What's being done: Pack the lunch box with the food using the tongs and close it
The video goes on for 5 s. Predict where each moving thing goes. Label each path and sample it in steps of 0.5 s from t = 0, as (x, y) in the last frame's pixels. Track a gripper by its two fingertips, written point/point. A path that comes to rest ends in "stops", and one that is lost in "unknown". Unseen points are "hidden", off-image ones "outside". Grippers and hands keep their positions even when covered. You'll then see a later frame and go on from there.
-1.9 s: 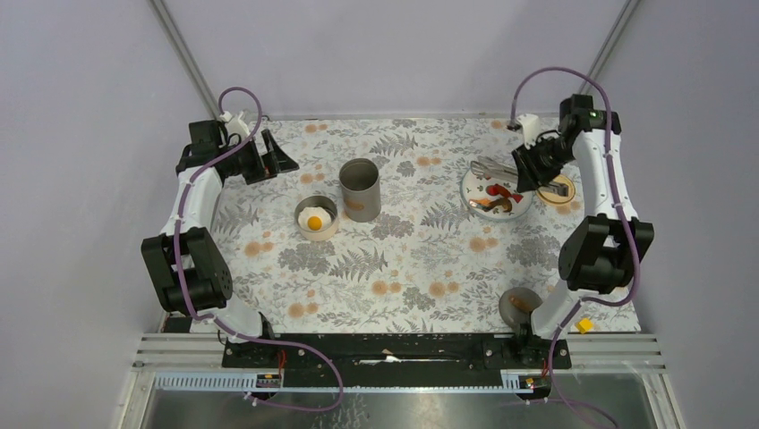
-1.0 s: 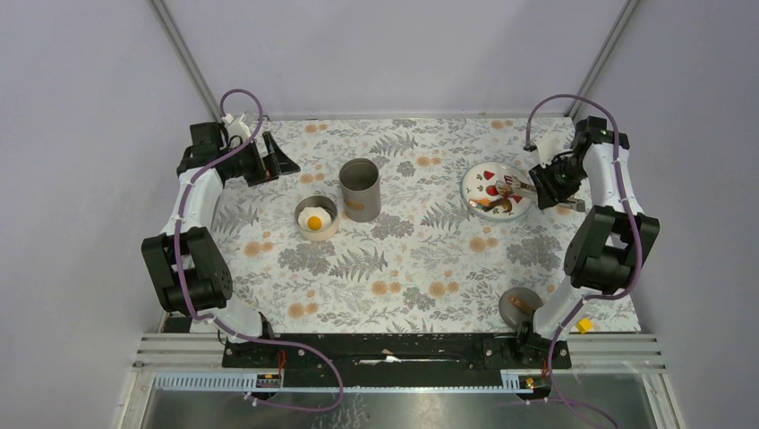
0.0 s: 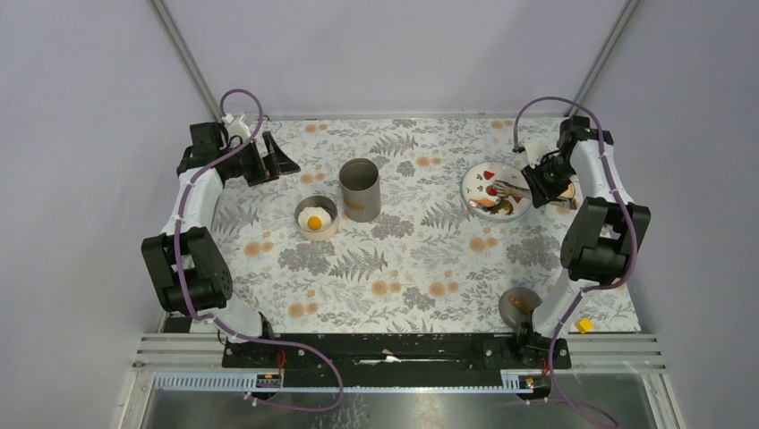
metal tongs: (534, 194) (501, 156) (421, 149) (400, 168) (402, 171) (406, 162) (473, 150) (515, 169) (540, 198) stops
dark red sausage: (506, 190) (468, 147) (383, 144) (363, 169) (368, 169) hidden hidden hidden hidden hidden hidden
robot's right gripper: (536, 206)/(541, 202) (509, 161)/(515, 156) (416, 167)/(419, 161) (406, 181)/(409, 175) (407, 185)/(411, 175) (407, 178)/(412, 168) (476, 156)/(485, 147) (536, 202)/(544, 193) (551, 218)/(559, 208) (555, 218)/(564, 207) (549, 212)/(556, 199)

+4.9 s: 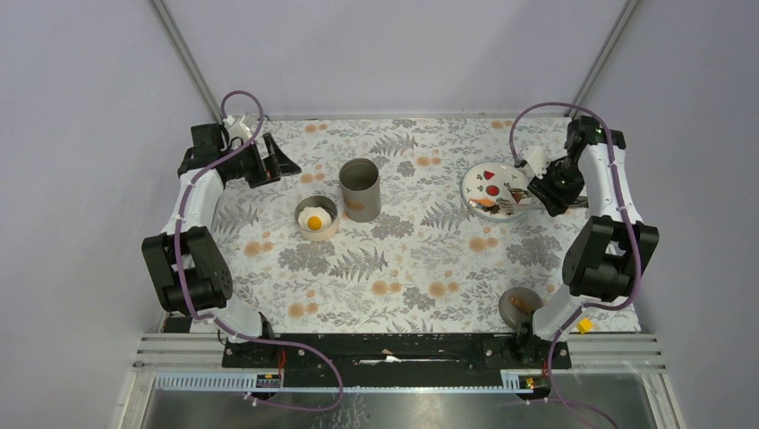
metal tongs: (543, 203) (537, 202) (530, 201) (533, 197) (534, 197) (531, 183) (469, 156) (419, 155) (402, 160) (401, 159) (450, 148)
curved brown food piece: (502, 205) (502, 205) (502, 205) (505, 205) (504, 204) (498, 190) (429, 163) (380, 165) (363, 173) hidden hidden
robot's right gripper: (551, 215)/(560, 203) (551, 212)/(558, 199) (545, 214)/(550, 201) (548, 208)/(553, 198) (547, 207)/(550, 202) (546, 192)/(549, 187) (490, 151)/(492, 145) (421, 168)/(422, 161) (410, 170)/(411, 163) (409, 172)/(410, 161) (442, 160)/(446, 150)

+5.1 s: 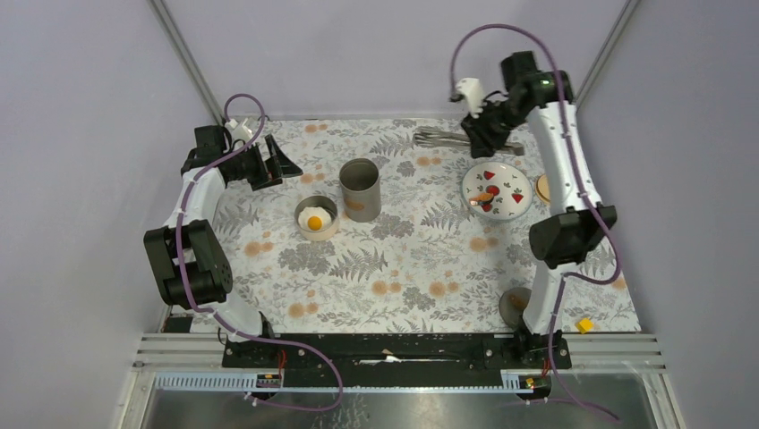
metal tongs: (468, 143) (531, 180) (537, 189) (533, 190) (529, 192) (529, 190) (529, 186) (530, 194) stops
robot's right gripper: (471, 157)/(476, 147) (532, 192)/(538, 186) (540, 202)/(545, 196) (536, 202)/(542, 197) (529, 205)/(535, 199) (529, 206)/(534, 201) (532, 196)/(537, 191) (534, 206)/(538, 201) stops

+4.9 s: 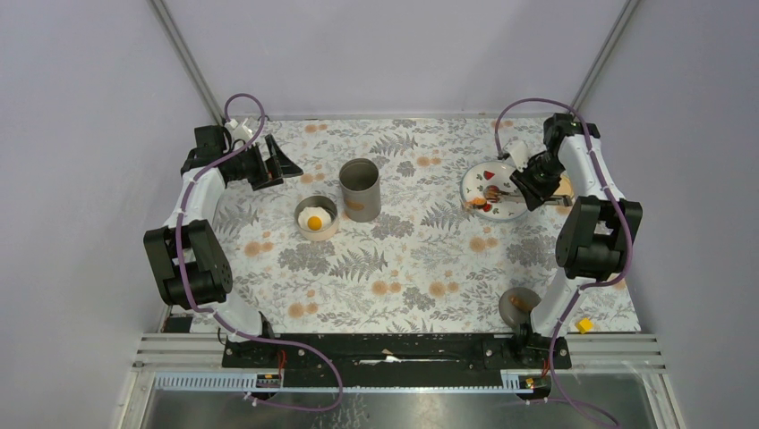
metal tongs: (529, 196) (525, 178) (513, 199) (505, 205) (502, 203) (501, 200) (494, 188) (468, 157) (436, 156) (402, 166) (397, 170)
orange shrimp: (476, 203) (476, 203) (475, 203) (473, 203) (472, 201) (471, 199) (462, 186) (430, 151) (397, 154) (363, 170) (362, 178)
robot's right gripper: (530, 209)/(535, 204) (526, 192)/(535, 179) (509, 220)/(517, 203) (511, 221)/(519, 205) (506, 220)/(513, 206) (507, 216)/(510, 209) (509, 206)/(512, 200) (482, 165)/(486, 159) (406, 171)/(408, 165) (396, 179)/(398, 174) (403, 181)/(405, 175)

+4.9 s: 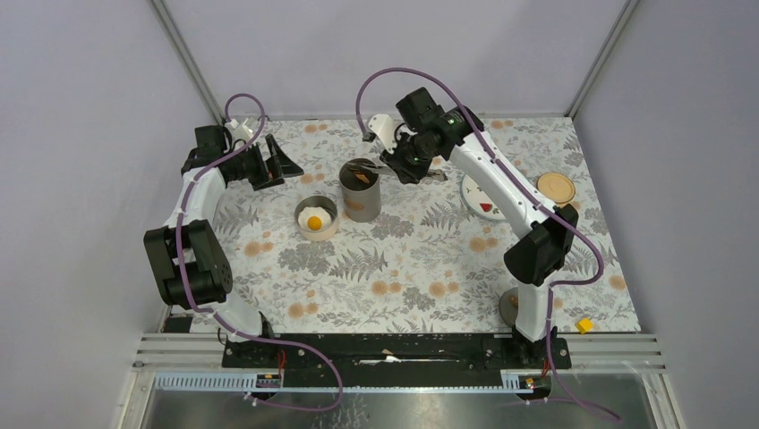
metal tongs: (397, 171) (396, 169) (480, 147) (510, 175) (519, 202) (515, 212) (515, 219) stops
round grey lid with brown strap: (521, 307) (521, 307) (521, 307) (521, 307) (521, 307) (521, 307) (521, 307) (521, 307) (521, 307) (513, 308) (499, 302)
robot's right gripper: (403, 181)/(405, 175) (401, 183)/(406, 173) (472, 150)/(481, 144) (523, 207)/(532, 205) (515, 214)/(526, 212) (511, 220)/(529, 216) (514, 212)/(533, 206) (521, 227)/(535, 212) (523, 296)/(527, 276) (521, 307)/(525, 289) (503, 291)/(504, 281)

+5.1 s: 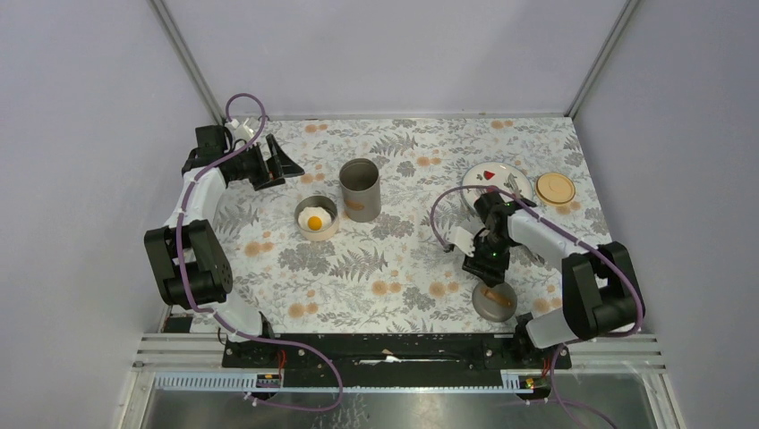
round grey lid with brown strap: (495, 300) (493, 300) (493, 300) (483, 281) (460, 253) (437, 243) (435, 243) (430, 218) (399, 187) (368, 172) (359, 172)
robot's left gripper: (285, 180)/(303, 170) (285, 180)/(303, 171) (286, 181)/(303, 171) (286, 181)/(303, 171) (285, 180)/(303, 170) (285, 180)/(303, 170) (284, 180)/(303, 170) (278, 168)/(303, 168) (271, 157)/(297, 158) (274, 163)/(299, 160) (277, 169)/(301, 164)
robot's right gripper: (490, 286)/(493, 271) (496, 291)/(499, 274) (496, 304)/(499, 288) (489, 287)/(489, 285) (460, 247)/(460, 246) (437, 242)/(439, 237) (431, 244)/(437, 233) (430, 219)/(430, 219) (386, 138)/(386, 138) (367, 164)/(367, 164) (358, 167)/(358, 167)

